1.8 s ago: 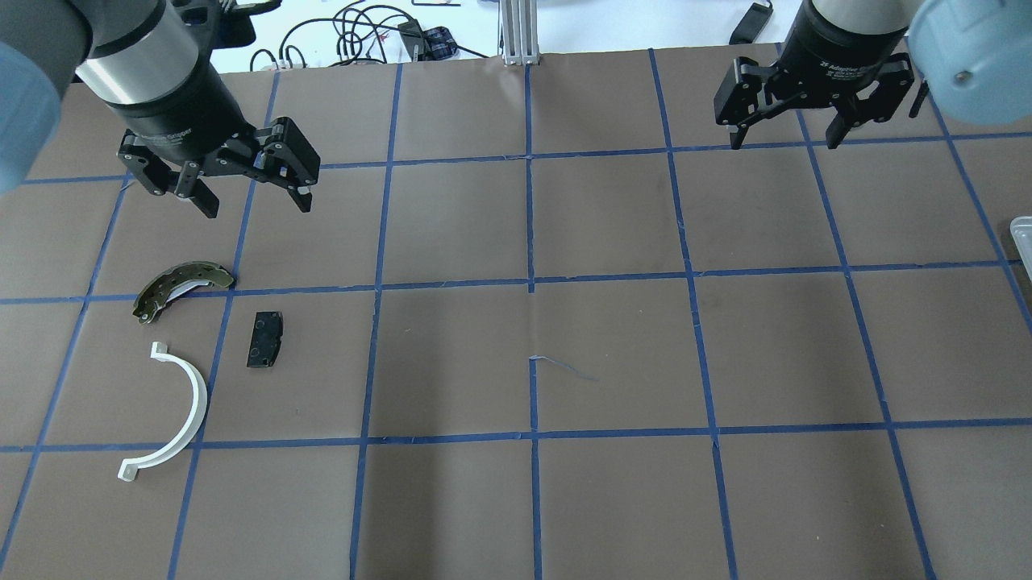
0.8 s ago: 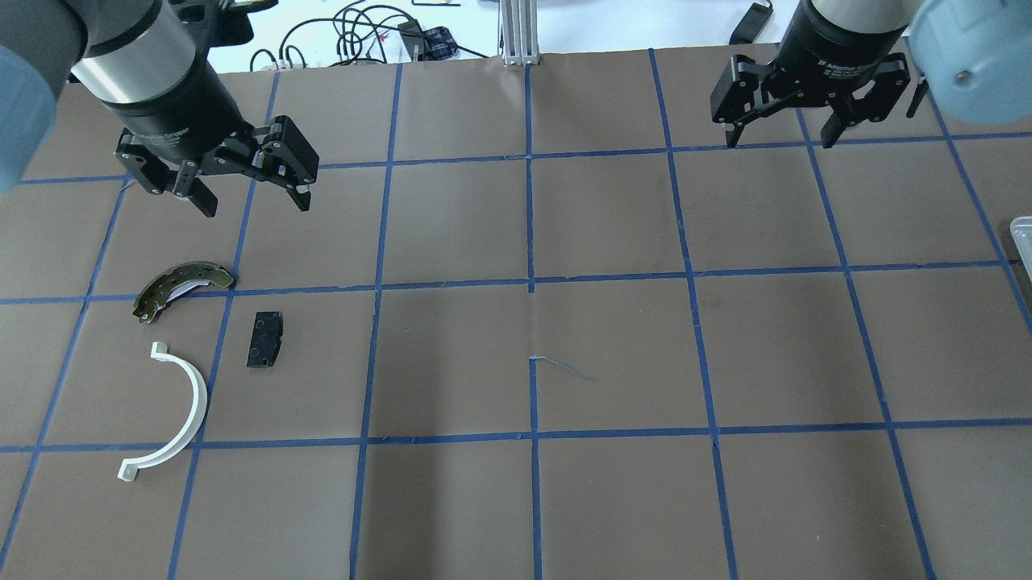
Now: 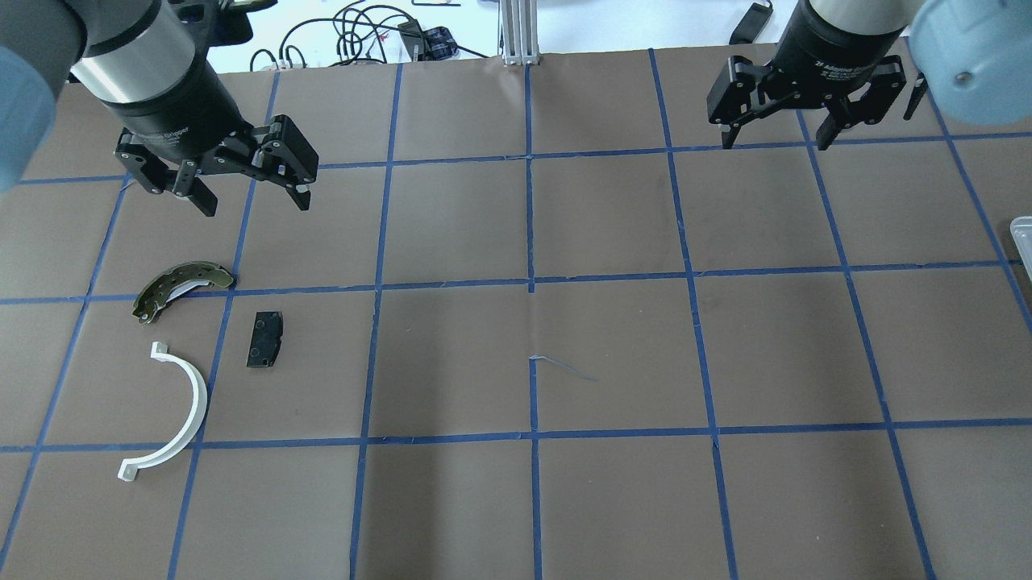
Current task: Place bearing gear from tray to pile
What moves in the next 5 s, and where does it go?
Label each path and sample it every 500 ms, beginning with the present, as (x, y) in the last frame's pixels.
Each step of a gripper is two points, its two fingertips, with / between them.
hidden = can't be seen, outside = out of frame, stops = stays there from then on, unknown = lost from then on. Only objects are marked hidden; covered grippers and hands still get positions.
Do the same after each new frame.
robot's right gripper: (729, 142)/(816, 143) (724, 145)/(811, 147) (727, 147)/(814, 147) (729, 147)/(815, 147) (730, 149)/(816, 147) (733, 150)/(819, 147) (735, 150)/(821, 146) (787, 144)/(873, 138) (919, 162)/(1001, 151) outside outside

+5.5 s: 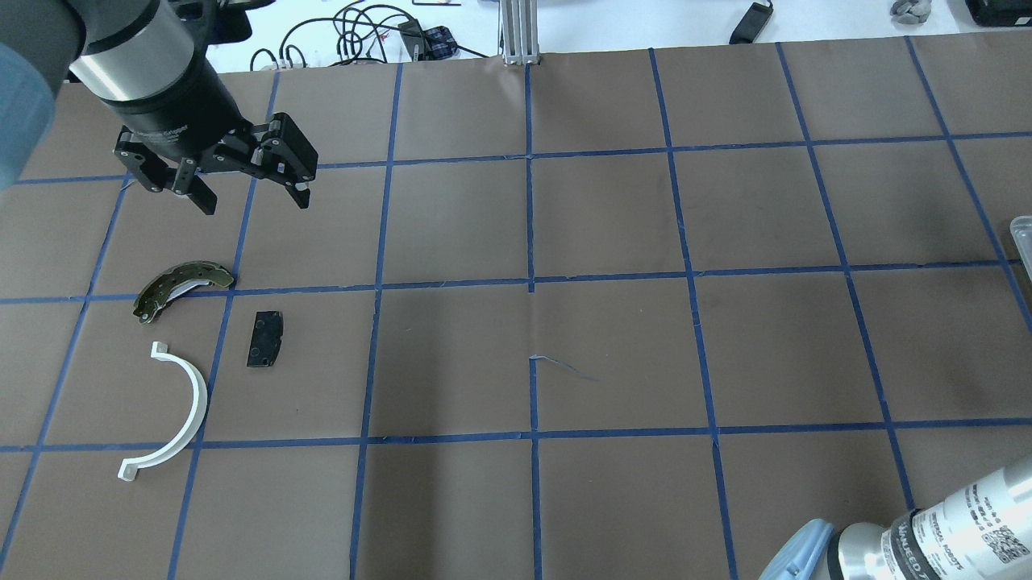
small black bearing gear: hidden hidden hidden hidden hidden hidden hidden (909, 235) (822, 221) (697, 217) (589, 262)
robot's right gripper: outside outside outside outside outside outside outside (952, 246)/(967, 241) (818, 217)/(833, 214) (693, 215)/(709, 214) (582, 258)/(598, 258)

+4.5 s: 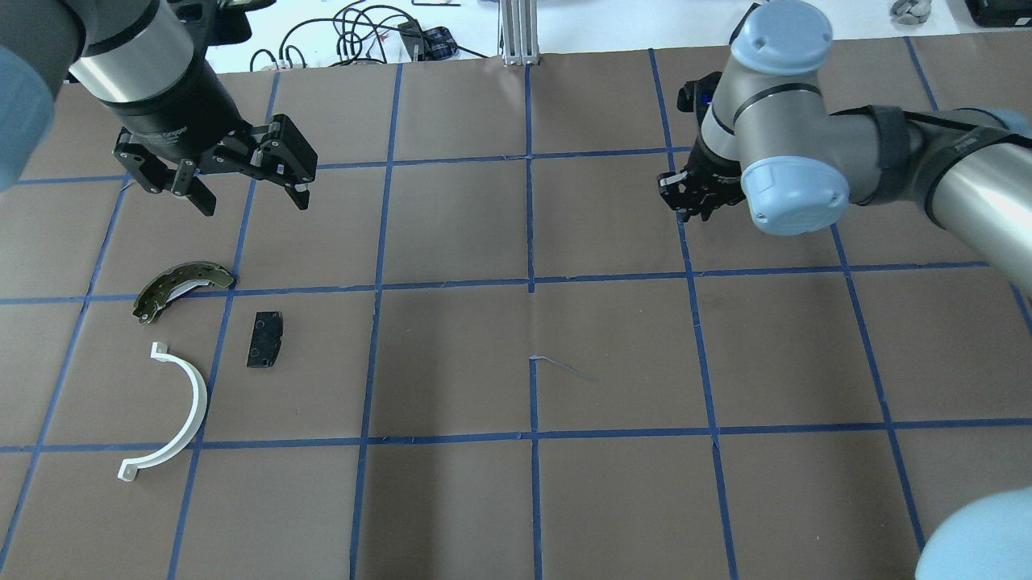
small black bearing gear: (693, 217) (586, 263) (555, 285) (532, 304) (519, 314) stops
robot's left gripper: (220, 210)/(305, 204) (219, 210)/(304, 204) (219, 210)/(304, 204) (219, 210)/(304, 204) (228, 217)/(311, 212) (295, 232)/(369, 229) (398, 246)/(464, 244) (461, 278)/(520, 276) (484, 303)/(540, 305) (496, 312)/(545, 315) (514, 313)/(529, 313)
robot's right gripper: (690, 216)/(706, 215) (580, 260)/(595, 259) (526, 300)/(541, 300) (518, 311)/(536, 312) (510, 286)/(566, 286) (591, 244)/(652, 239) (745, 219)/(809, 208) (859, 209)/(927, 192) (979, 233)/outside outside outside

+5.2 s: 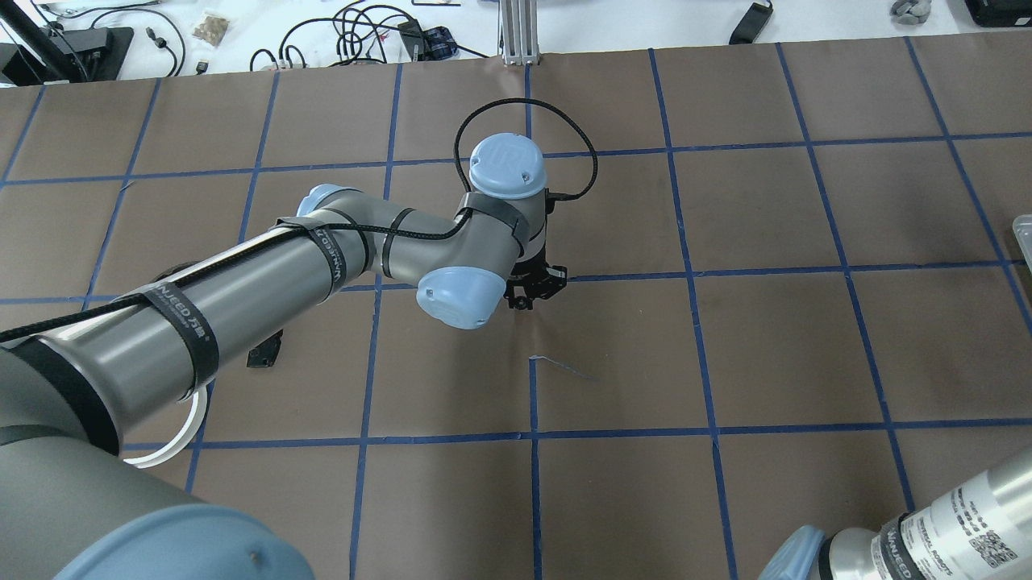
small black bearing gear: (521, 304) (468, 268) (363, 247) (276, 268) (239, 296) (220, 323) stops
small black bearing gear: hidden hidden hidden hidden hidden hidden hidden hidden hidden (1003, 221) (818, 208)
robot's left gripper: (513, 304)/(527, 305) (465, 267)/(480, 267) (359, 243)/(373, 244) (259, 267)/(273, 270) (224, 310)/(236, 314) (210, 324)/(222, 328) (199, 317)/(228, 327) (205, 286)/(255, 298) (223, 239)/(281, 244) (230, 211)/(304, 212) (252, 215)/(330, 220)
robot's right gripper: outside outside outside outside outside outside outside outside outside (976, 215)/(992, 210) (811, 207)/(828, 204)

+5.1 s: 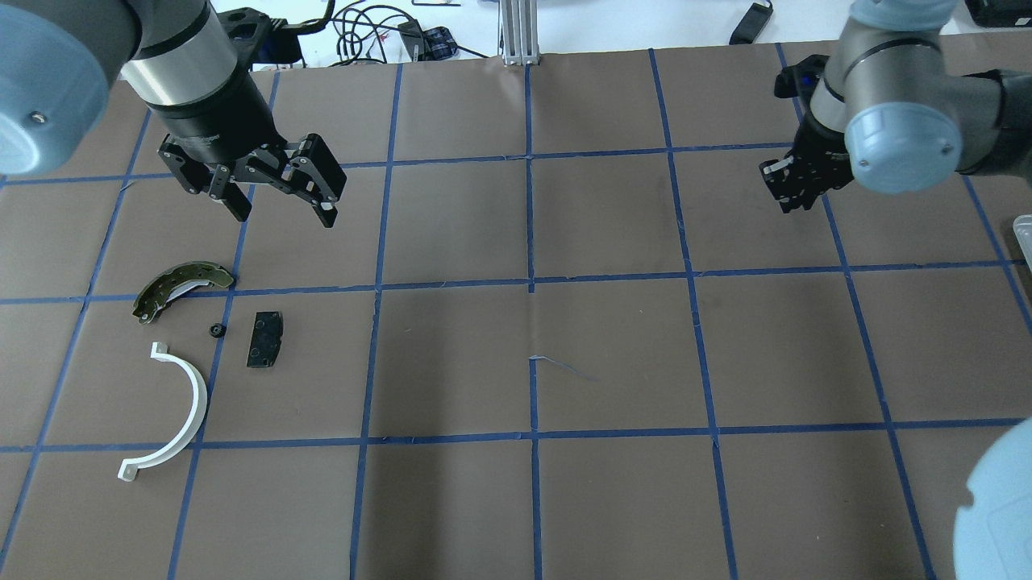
small black bearing gear: (795, 206) (674, 223) (553, 264) (532, 283) stops
robot's left gripper: (253, 216)/(331, 222) (257, 209)/(335, 215) (255, 208)/(333, 214) (255, 208)/(333, 214) (261, 212)/(338, 218) (329, 235)/(398, 238) (425, 258)/(487, 257) (480, 271)/(537, 271) (498, 280)/(552, 280) (508, 287)/(555, 288) (527, 279)/(544, 280)
robot's right gripper: (793, 207)/(809, 204) (655, 223)/(672, 222) (552, 262)/(567, 262) (524, 281)/(543, 282) (537, 247)/(595, 248) (675, 196)/(738, 187) (699, 155)/(775, 146) (669, 146)/(755, 139) (685, 144)/(772, 139) (695, 147)/(781, 142) (715, 146)/(802, 143)

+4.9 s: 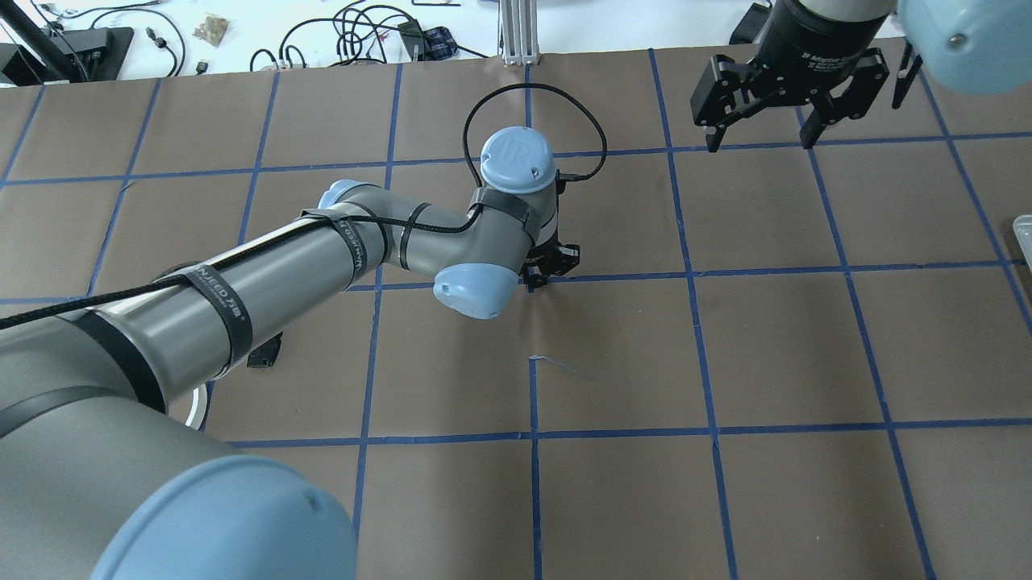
small black bearing gear: (534, 284) (500, 264) (459, 246) (342, 258) (252, 306) (236, 327) (224, 343) stops
robot's left gripper: (521, 280)/(549, 281) (525, 269)/(539, 269) (453, 243)/(467, 244) (330, 248)/(344, 250) (240, 303)/(253, 307) (216, 333)/(228, 336) (219, 336)/(234, 340) (195, 316)/(241, 327) (198, 248)/(256, 253) (229, 192)/(306, 194) (260, 192)/(342, 197)

